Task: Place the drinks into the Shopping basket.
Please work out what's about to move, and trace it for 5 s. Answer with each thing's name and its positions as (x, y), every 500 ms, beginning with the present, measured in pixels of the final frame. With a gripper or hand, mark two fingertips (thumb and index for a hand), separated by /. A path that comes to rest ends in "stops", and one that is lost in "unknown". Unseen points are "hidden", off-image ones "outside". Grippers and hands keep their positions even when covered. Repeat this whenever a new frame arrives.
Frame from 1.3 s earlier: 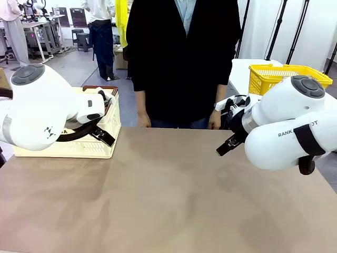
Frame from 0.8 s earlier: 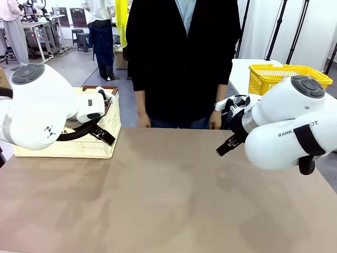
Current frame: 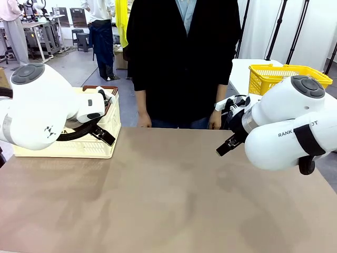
blue Pocari Sweat can: hidden hidden hidden (283, 87) (283, 74) (270, 66) (207, 94) (177, 156) (178, 178) (185, 188) (185, 188)
hand on the left: (151, 129)/(147, 135) (153, 129)/(150, 136) (155, 130)/(152, 136) (158, 129)/(155, 136) (161, 128)/(158, 134) (184, 114)/(182, 120) (191, 98)/(192, 110) (185, 151)/(169, 162) (190, 172)/(168, 185) (197, 181)/(173, 197) (186, 142)/(164, 156)
hand on the right: (210, 128)/(214, 131) (238, 106)/(243, 109) (266, 84)/(271, 87) (288, 65)/(293, 68) (283, 63)/(292, 60) (266, 57)/(279, 54) (211, 84)/(220, 97) (211, 115)/(215, 121) (214, 121)/(216, 124) (213, 122)/(215, 125) (211, 125)/(214, 127)
robot's left gripper: (112, 144)/(95, 133) (118, 156)/(100, 148) (91, 111)/(82, 121) outside outside outside stops
robot's right gripper: (235, 141)/(218, 152) (233, 153)/(215, 159) (267, 128)/(260, 110) outside outside outside stops

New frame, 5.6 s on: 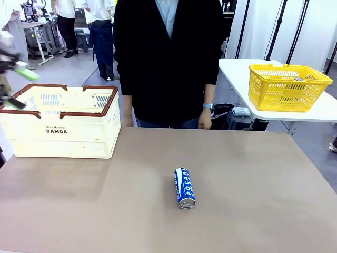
blue Pocari Sweat can: (185, 188) (185, 188) (185, 188) (185, 188) (185, 188) (185, 188) (186, 188) (189, 188) (188, 184) (157, 178) (40, 148)
green Chilsung Cider can: (285, 91) (285, 91) (285, 91) (285, 91) (285, 91) (285, 91) (285, 91) (289, 64) (236, 87) (196, 102) (187, 102)
hand on the left: (133, 128)/(130, 134) (130, 125)/(127, 132) (129, 123)/(126, 131) outside outside outside outside outside (182, 108)/(184, 116) (192, 98)/(200, 110) (183, 95)/(192, 108)
hand on the right: (200, 128)/(204, 130) (197, 128)/(202, 130) (198, 127)/(203, 130) (207, 122)/(209, 127) (238, 105)/(243, 110) (280, 83)/(294, 84) (283, 82)/(295, 82) (287, 61)/(297, 54) (233, 80)/(243, 81) (193, 91)/(198, 101) (199, 98)/(196, 116)
robot's left gripper: (35, 82)/(24, 108) (131, 142)/(103, 150) (129, 138)/(102, 148) (158, 156)/(127, 161) (193, 175)/(163, 175) (202, 191)/(174, 189) (203, 198)/(177, 194) (203, 194)/(178, 191) (196, 189)/(181, 188) (175, 180)/(158, 176) (62, 158)/(44, 153)

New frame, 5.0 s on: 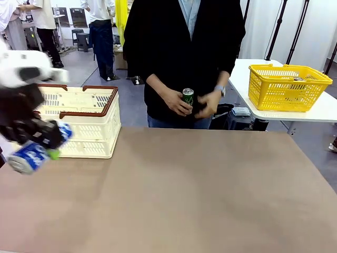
blue Pocari Sweat can: (40, 148) (50, 157) (33, 119) (71, 100) (75, 100) (76, 100) (80, 98) (83, 100) (84, 103) (84, 108) (86, 113)
green Chilsung Cider can: (187, 102) (185, 103) (193, 106) (245, 145) (265, 172) (257, 197) (253, 205) stops
hand on the left: (183, 95)/(192, 108) (181, 95)/(191, 109) (188, 98)/(199, 112) (240, 135)/(253, 154) (259, 157)/(269, 184) (251, 181)/(259, 213) (246, 190)/(245, 225) (208, 137)/(208, 153) (159, 119)/(158, 123) (134, 125)/(131, 128) (134, 125)/(131, 128)
hand on the right: (199, 98)/(196, 116) (213, 128)/(219, 130) (210, 128)/(215, 131) (216, 118)/(220, 121) outside outside (217, 109)/(220, 112) (215, 121)/(219, 124) (207, 128)/(211, 130) (199, 127)/(203, 129) (197, 127)/(202, 130)
robot's left gripper: (62, 158)/(44, 153) (64, 164)/(46, 159) (53, 135)/(34, 133) (79, 101)/(64, 101) (86, 104)/(72, 104) (85, 104)/(71, 105) (88, 103)/(75, 104) (96, 105)/(83, 107) (95, 112)/(83, 114) (95, 117)/(83, 120) (95, 117)/(84, 120)

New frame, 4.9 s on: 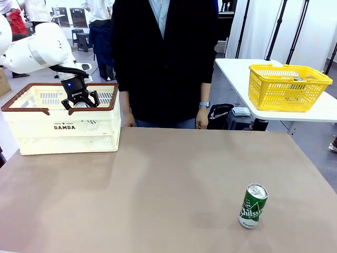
blue Pocari Sweat can: (85, 112) (88, 120) (92, 123) (95, 125) stops
blue Pocari Sweat can: (295, 92) (295, 92) (295, 92) (295, 92) (295, 92) (295, 92) (292, 87) (277, 79) (240, 84) (202, 90) (190, 104)
hand on the left: (134, 125)/(131, 128) (133, 126)/(129, 130) (141, 126)/(137, 131) (150, 126)/(146, 132) (159, 128)/(156, 134) (161, 128)/(158, 135) (159, 128)/(156, 135) (162, 125)/(159, 132) (166, 112)/(167, 119) (171, 99)/(175, 106) (187, 102)/(193, 109)
hand on the right: (197, 127)/(202, 130) (199, 128)/(203, 130) (205, 128)/(209, 130) (213, 123)/(217, 126) (238, 98)/(240, 105) (292, 72)/(300, 74) (290, 77)/(301, 75) (276, 75)/(285, 71) (238, 78)/(246, 81) (200, 82)/(207, 90) (183, 90)/(189, 100)
robot's left gripper: (95, 118)/(83, 121) (97, 115)/(82, 119) (98, 112)/(78, 117) (87, 89)/(67, 96) (43, 60)/(27, 84) outside stops
robot's right gripper: outside outside outside outside outside outside outside outside outside (293, 142)/(278, 128) (272, 152)/(255, 148)

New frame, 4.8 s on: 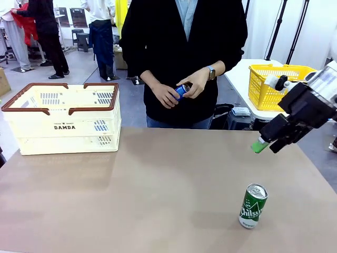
blue Pocari Sweat can: (179, 93) (207, 121) (235, 149) (246, 160) (247, 160) (247, 160) (247, 160) (247, 161) (247, 161) (247, 161) hidden
hand on the left: (174, 91)/(180, 98) (205, 117)/(212, 126) (236, 143)/(245, 155) (249, 153)/(259, 167) (224, 141)/(230, 153) (180, 121)/(180, 127) (155, 121)/(153, 127) (136, 127)/(132, 133) (140, 127)/(137, 133) (145, 127)/(141, 132) (153, 127)/(149, 133)
hand on the right: (177, 84)/(184, 96) (192, 98)/(198, 106) (208, 112)/(211, 117) (214, 117)/(217, 120) (212, 121)/(216, 123) (210, 126)/(214, 129) (203, 128)/(208, 130) (196, 128)/(201, 131) (200, 128)/(205, 130) (204, 128)/(209, 130) (212, 128)/(217, 131)
robot's right gripper: (272, 151)/(254, 149) (274, 151)/(254, 148) (284, 161)/(255, 156) outside outside outside (326, 174)/(295, 162) (271, 177)/(238, 182) (275, 174)/(240, 175) (274, 183)/(239, 184) (269, 185)/(237, 187)

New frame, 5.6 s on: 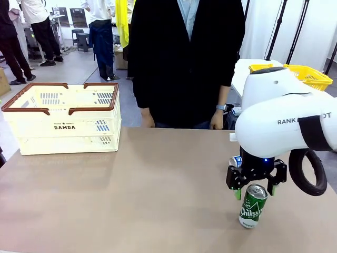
green Chilsung Cider can: (253, 206) (254, 206) (255, 205) (257, 203) (269, 187) (267, 162) (223, 148) (173, 142) (103, 169) (111, 176) (114, 182)
robot's right gripper: (269, 194)/(238, 196) (272, 200)/(241, 203) (266, 202)/(245, 205) (265, 203)/(245, 204) (286, 184)/(263, 183) (299, 168)/(274, 165) (281, 160)/(257, 160) (178, 132)/(160, 136) (113, 161)/(95, 168) (119, 170)/(102, 178) (121, 175)/(105, 184)

